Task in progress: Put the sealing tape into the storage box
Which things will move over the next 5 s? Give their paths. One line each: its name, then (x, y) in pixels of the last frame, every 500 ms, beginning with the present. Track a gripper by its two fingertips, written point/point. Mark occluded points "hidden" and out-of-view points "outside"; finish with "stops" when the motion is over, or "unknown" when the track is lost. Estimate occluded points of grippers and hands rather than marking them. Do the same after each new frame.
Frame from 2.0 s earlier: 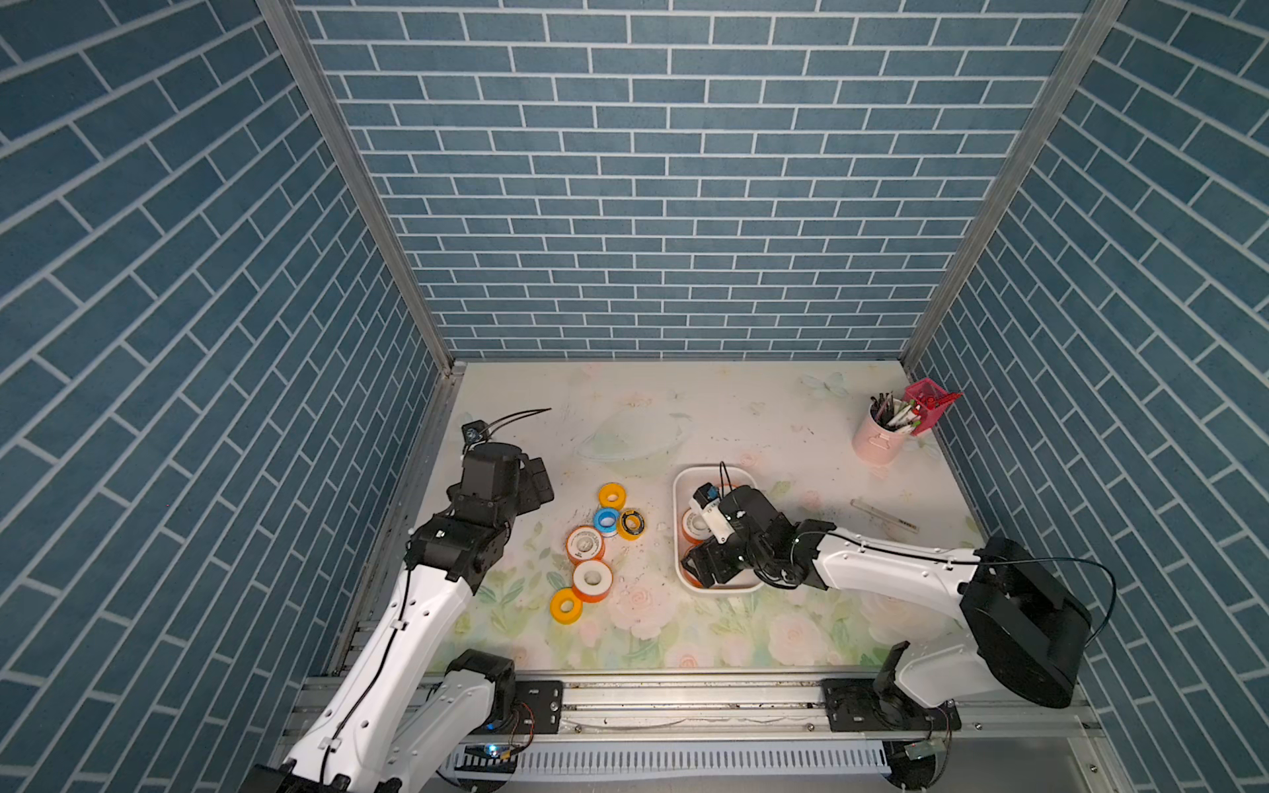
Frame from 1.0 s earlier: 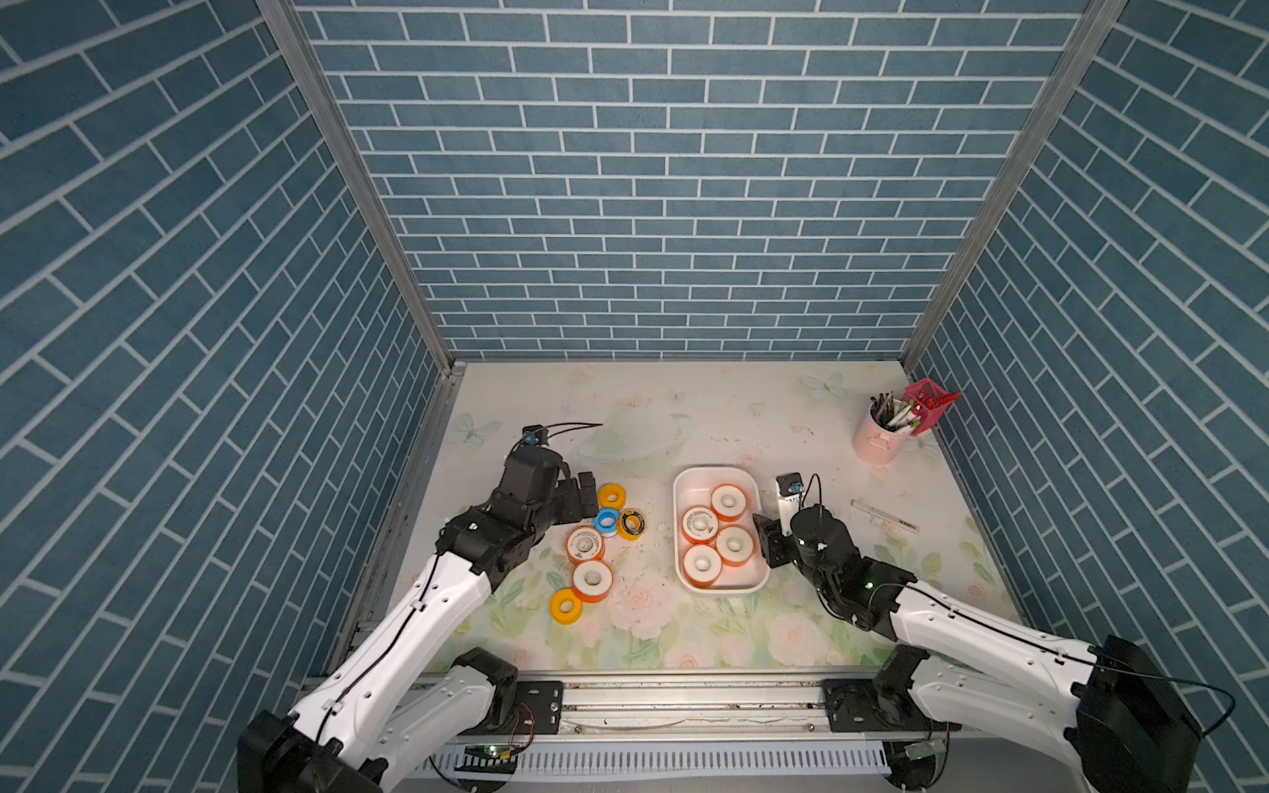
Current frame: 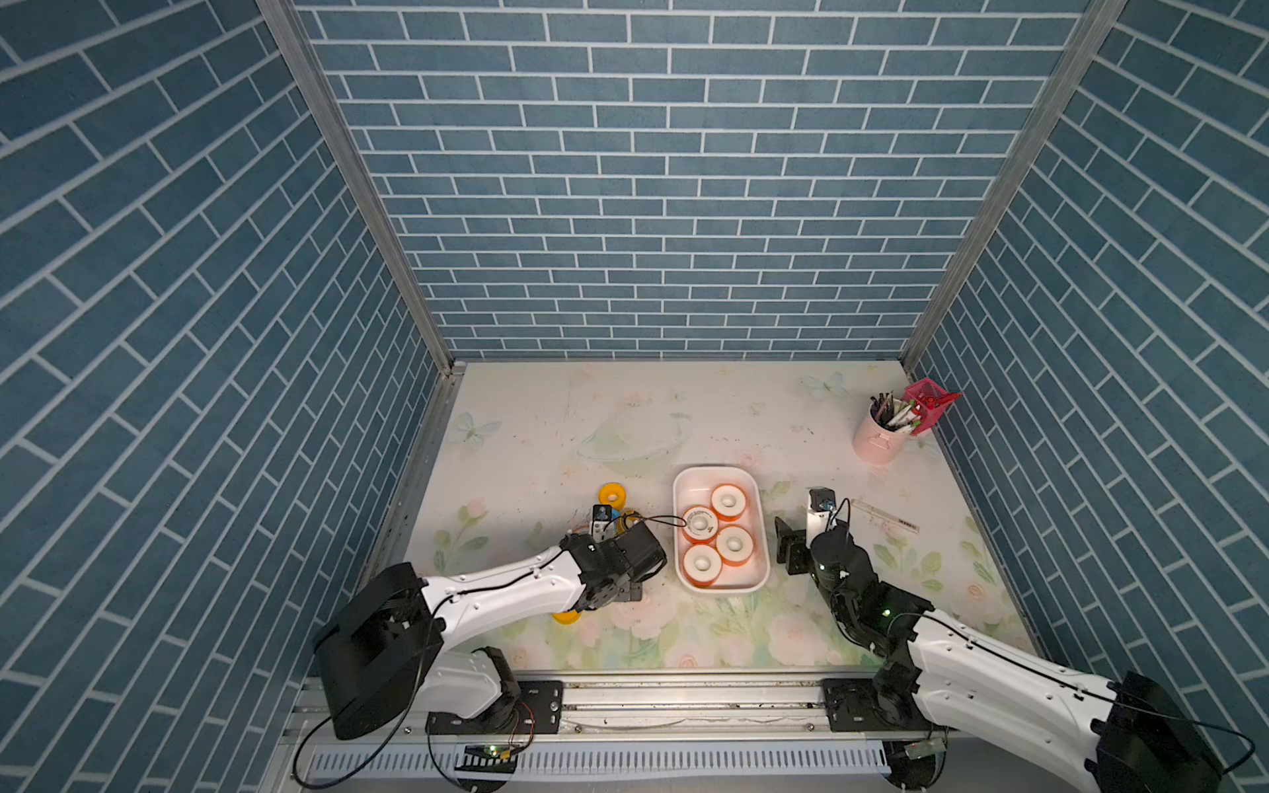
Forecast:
left gripper: (595, 595)/(634, 599) (590, 596)/(628, 600) (590, 595)/(625, 599) (625, 575)/(659, 577) (702, 522)/(736, 526) (721, 515)/(755, 520) (722, 514)/(755, 520) (720, 513)/(761, 518) (718, 504)/(758, 508) (618, 492)/(651, 488) (543, 500)/(572, 488)
right gripper: (777, 525)/(787, 571) (777, 525)/(787, 571) (777, 525)/(787, 571) (778, 525)/(788, 571) (779, 524)/(789, 569) (779, 523)/(789, 569) (779, 523)/(789, 569) (778, 523)/(787, 569) (777, 523)/(787, 569) (733, 488)/(749, 529) (637, 490)/(656, 523)

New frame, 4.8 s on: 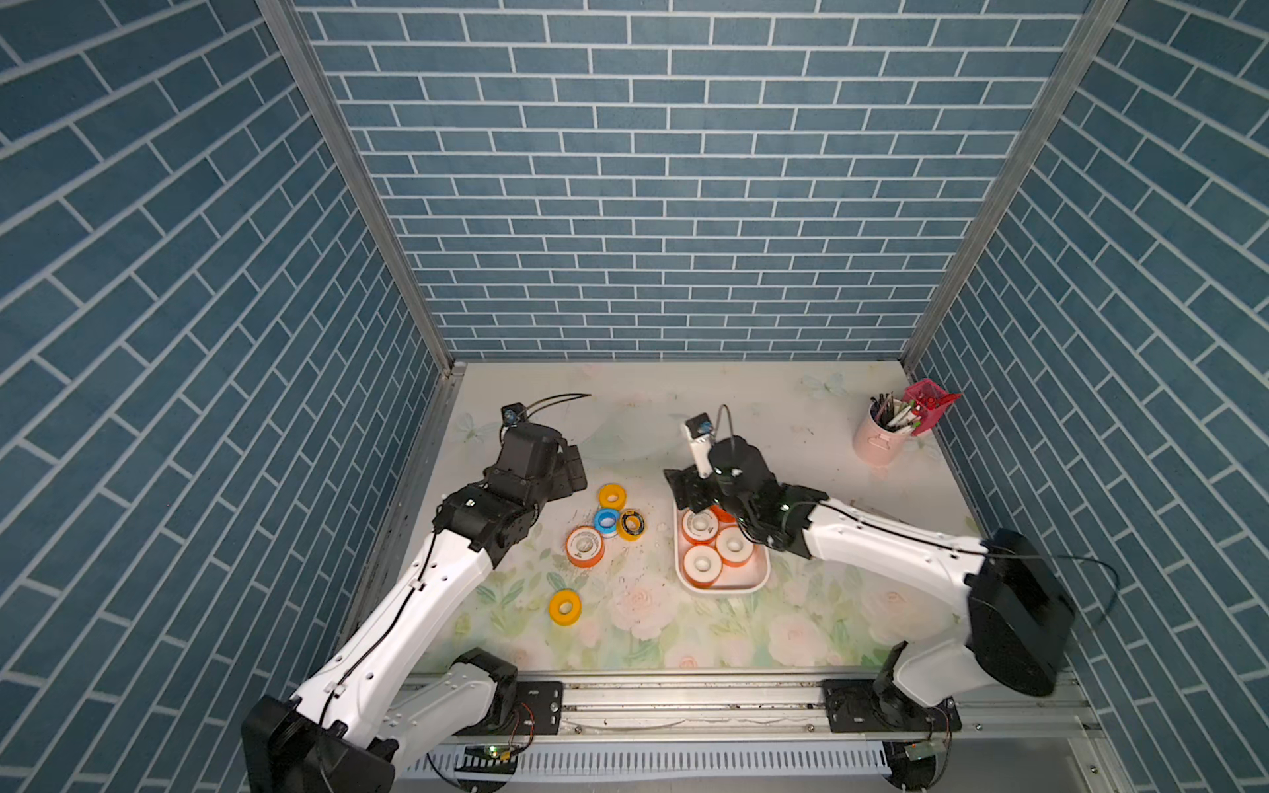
orange and white tape roll: (583, 545) (583, 545) (583, 545) (583, 545) hidden hidden hidden (700, 515) stops
left gripper: (557, 498)/(587, 488) (527, 502)/(555, 489) (504, 506)/(530, 491) stops
right gripper: (666, 476)/(684, 511) (603, 507)/(625, 537) (553, 536)/(577, 561) (555, 554)/(580, 577) (561, 558)/(587, 579) (595, 533)/(620, 555) (662, 514)/(686, 538) (690, 519)/(716, 542) stops

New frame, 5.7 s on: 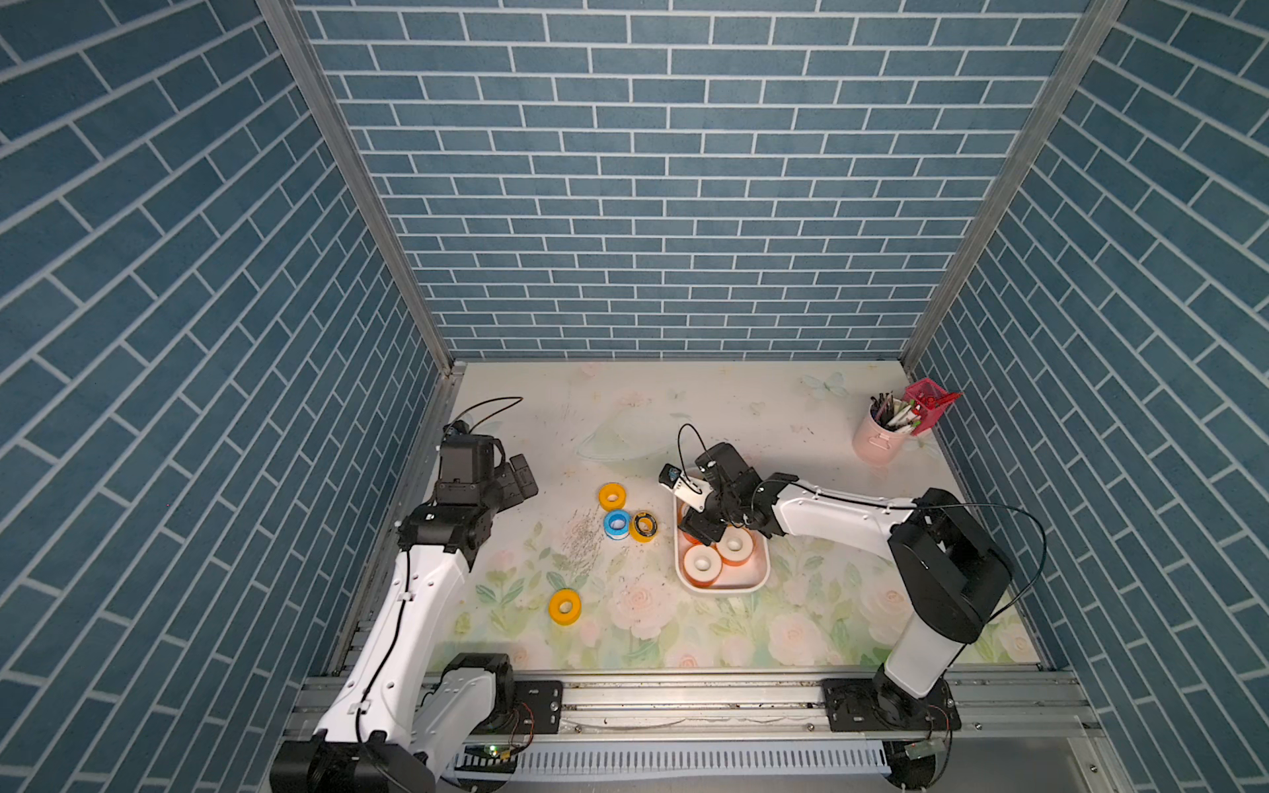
left gripper: (512, 508)/(539, 492) (512, 508)/(539, 492) (512, 508)/(539, 492) (517, 507)/(545, 492) (553, 506)/(583, 495) (606, 507)/(640, 504) (605, 513)/(640, 511) (607, 512)/(635, 510) (610, 501)/(638, 499) (707, 520)/(733, 523) (732, 547)/(758, 553)
right gripper: (680, 523)/(710, 545) (682, 525)/(711, 547) (681, 525)/(711, 548) (687, 512)/(715, 540) (723, 495)/(743, 534) (760, 520)/(773, 561) (769, 530)/(781, 572) (769, 533)/(781, 575) (769, 533)/(781, 575) (780, 520)/(788, 565) (785, 519)/(793, 563)

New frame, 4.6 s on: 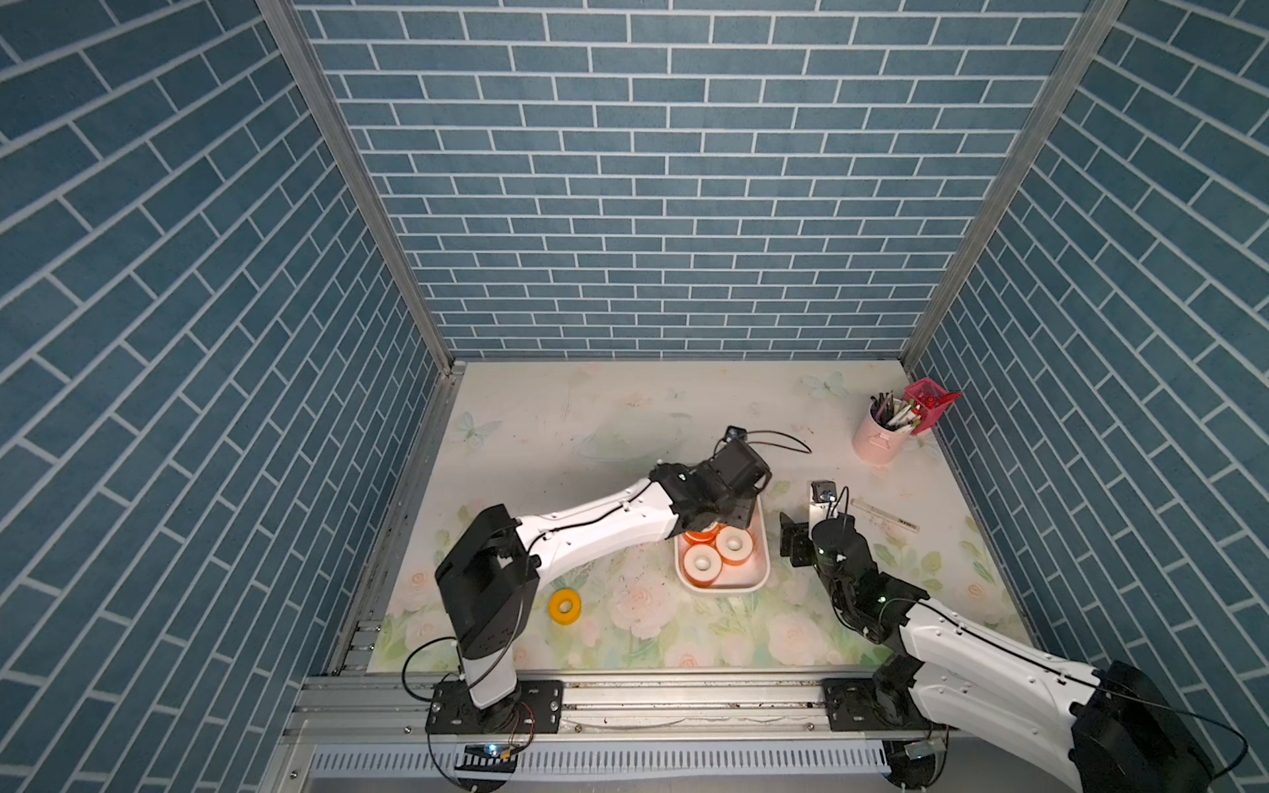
left gripper: (722, 523)/(748, 527) (734, 551)/(759, 557) (731, 557)/(756, 563) (728, 555)/(758, 561) (700, 541)/(735, 546) (622, 521)/(654, 519) (536, 513)/(565, 502) (517, 511)/(545, 498) stops
right gripper: (781, 517)/(789, 563) (785, 519)/(793, 563) (785, 520)/(793, 564) (783, 521)/(793, 565) (783, 518)/(794, 562) (742, 508)/(757, 549) (638, 500)/(662, 529) (615, 513)/(642, 536) (627, 529)/(652, 547) stops

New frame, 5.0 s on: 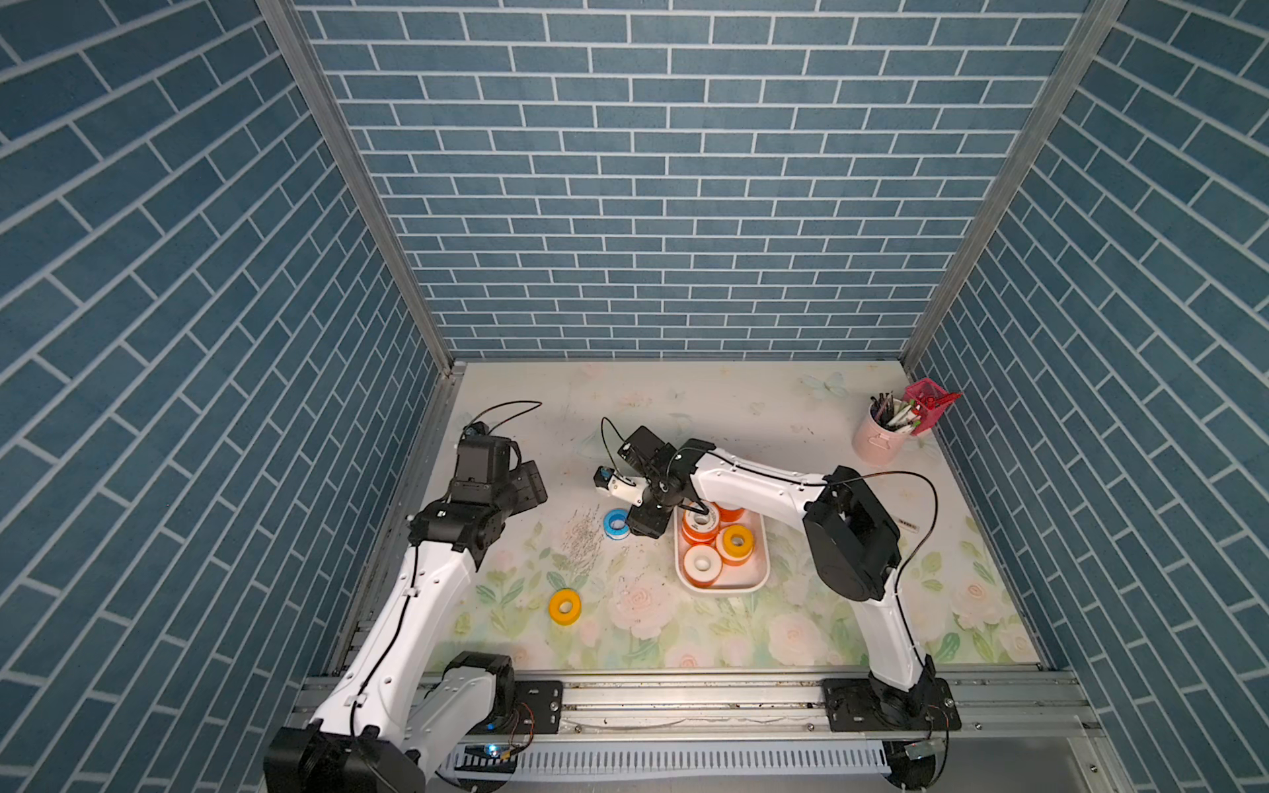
black and yellow tape roll: hidden (670, 510) hidden hidden (702, 565) stops
left gripper: (520, 511)/(547, 498) (520, 511)/(547, 498) (520, 511)/(547, 498) (520, 511)/(547, 498) (520, 511)/(547, 498) (521, 511)/(549, 498) (547, 536)/(577, 523) (567, 575)/(600, 562) (571, 609)/(607, 595) (561, 626)/(597, 613) (569, 626)/(599, 615)
right gripper: (629, 523)/(654, 537) (658, 518)/(686, 537) (695, 558)/(721, 578) (694, 567)/(722, 585) (688, 565)/(718, 589) (695, 548)/(723, 576) (726, 530)/(749, 569) (745, 523)/(763, 568) stops

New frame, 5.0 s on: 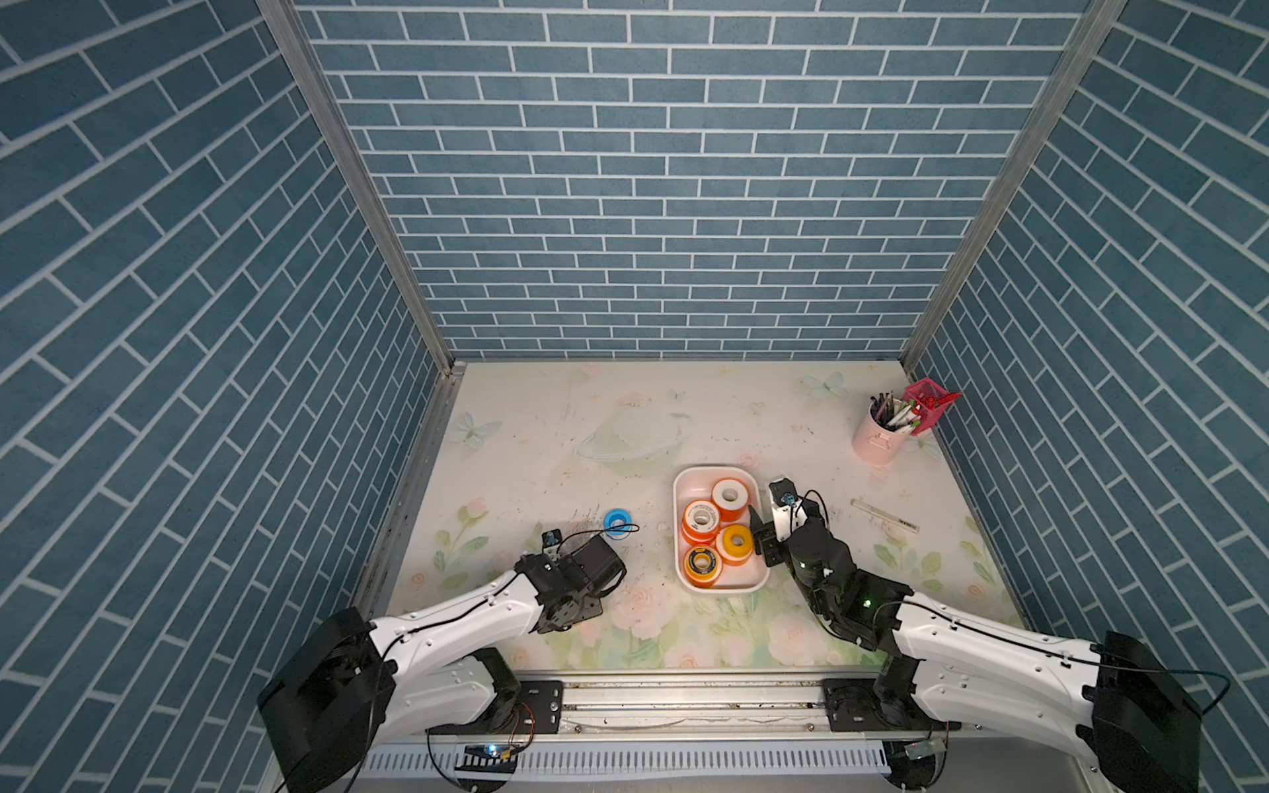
left gripper: (569, 626)/(599, 615) (638, 566)/(666, 560) (707, 506)/(733, 506) (726, 492)/(755, 495) (726, 496)/(759, 499) (686, 497)/(721, 497) (612, 495)/(645, 489) (554, 497)/(585, 486) (529, 508)/(559, 494) stops
right gripper: (752, 519)/(767, 565) (770, 514)/(780, 561) (788, 509)/(794, 556) (793, 508)/(797, 555) (793, 508)/(797, 555) (774, 499)/(782, 545) (738, 483)/(753, 525) (683, 481)/(703, 518) (602, 508)/(624, 535) (595, 522)/(617, 547) (599, 527)/(623, 549)

